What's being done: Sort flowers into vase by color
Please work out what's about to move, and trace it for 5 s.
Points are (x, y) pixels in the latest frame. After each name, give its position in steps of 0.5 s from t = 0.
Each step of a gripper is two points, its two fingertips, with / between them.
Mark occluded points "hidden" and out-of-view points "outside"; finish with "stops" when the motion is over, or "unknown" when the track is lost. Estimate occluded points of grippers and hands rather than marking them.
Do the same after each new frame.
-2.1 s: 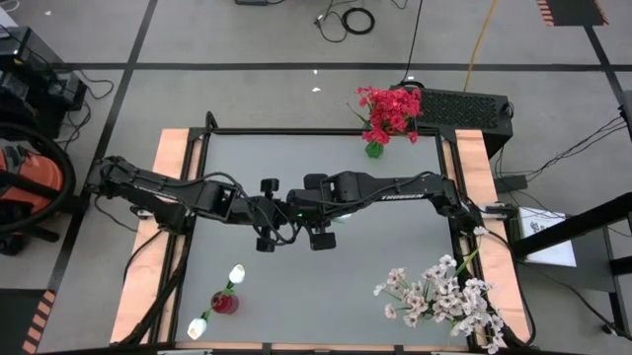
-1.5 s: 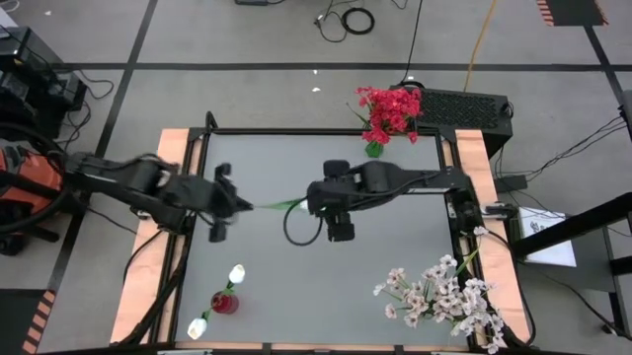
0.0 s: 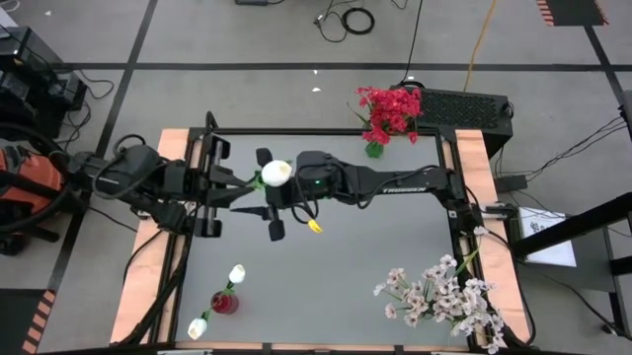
white tulip with green stem: (270, 177) (278, 191) (267, 191) (243, 181) (224, 181) (200, 186) (190, 216) (205, 249) (206, 280) (207, 283) (213, 283)
robot's left gripper: (255, 187)/(255, 188) (259, 195)/(259, 196) (257, 188)/(255, 199) (259, 187)/(258, 198) (252, 195)/(252, 198) (216, 211)/(216, 211) (207, 243)/(207, 243) (208, 273)/(208, 273) (214, 291)/(214, 291) (214, 293)/(213, 293) (218, 290)/(217, 292)
robot's right gripper: (232, 207)/(230, 193) (231, 204)/(231, 203) (247, 205)/(247, 205) (257, 205)/(257, 205) (260, 207)/(260, 206) (290, 227)/(288, 213) (285, 230)/(284, 214) stops

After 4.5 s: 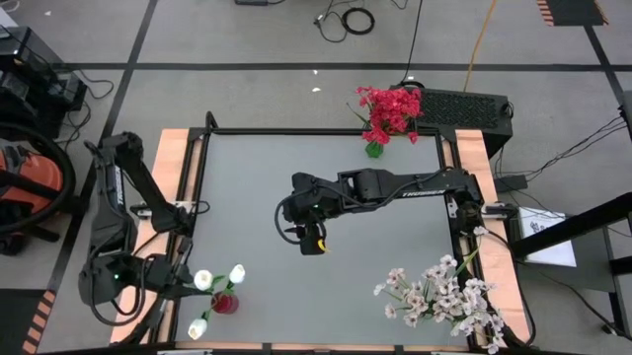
robot's left gripper: (214, 293)/(213, 293) (218, 290)/(217, 292) (216, 275)/(209, 292) (208, 226)/(202, 244) (204, 198)/(204, 199) (221, 222)/(221, 223) (245, 217)/(245, 217) (254, 218)/(254, 218) (255, 218)/(255, 218) (252, 229)/(252, 229) (247, 225)/(247, 225)
robot's right gripper: (285, 230)/(284, 214) (285, 230)/(283, 214) (287, 230)/(286, 214) (291, 230)/(287, 215) (290, 199)/(289, 198) (285, 210)/(285, 210) (276, 208)/(276, 208) (315, 220)/(315, 220) (345, 231)/(345, 231) (351, 227)/(351, 227) (367, 227)/(367, 227)

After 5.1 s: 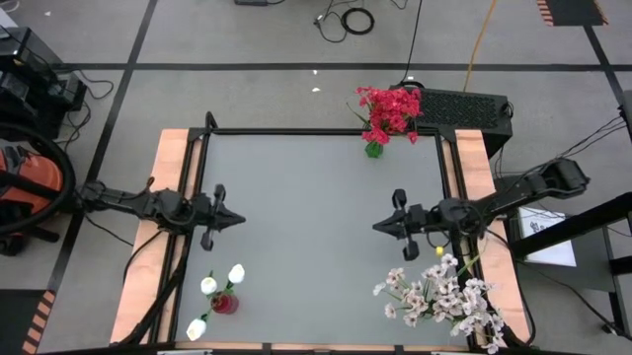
robot's right gripper: (372, 227)/(372, 227) (382, 215)/(382, 215) (389, 208)/(389, 208) (397, 206)/(397, 206) stops

